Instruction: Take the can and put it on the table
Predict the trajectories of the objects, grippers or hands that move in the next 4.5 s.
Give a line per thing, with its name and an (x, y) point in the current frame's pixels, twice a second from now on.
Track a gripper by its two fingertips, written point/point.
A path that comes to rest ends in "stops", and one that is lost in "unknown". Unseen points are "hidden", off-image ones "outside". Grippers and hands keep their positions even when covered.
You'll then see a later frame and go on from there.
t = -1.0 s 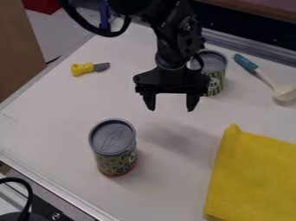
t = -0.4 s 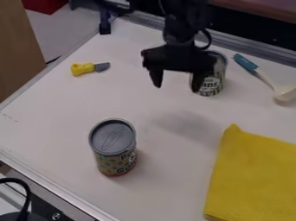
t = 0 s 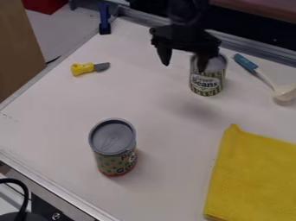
green beans can: (208, 72) (208, 72) (208, 72) (208, 72) (206, 74) (192, 87) (177, 101) (165, 113) (159, 123) (156, 126)
black robot gripper: (166, 66)/(201, 72) (183, 46)/(215, 51) (199, 39)/(229, 44) (203, 45)/(232, 51) (201, 60)/(228, 69) (187, 74)/(214, 85) (174, 88)/(200, 101) (162, 99)/(188, 115) (158, 100)/(185, 117) (161, 89)/(189, 106)

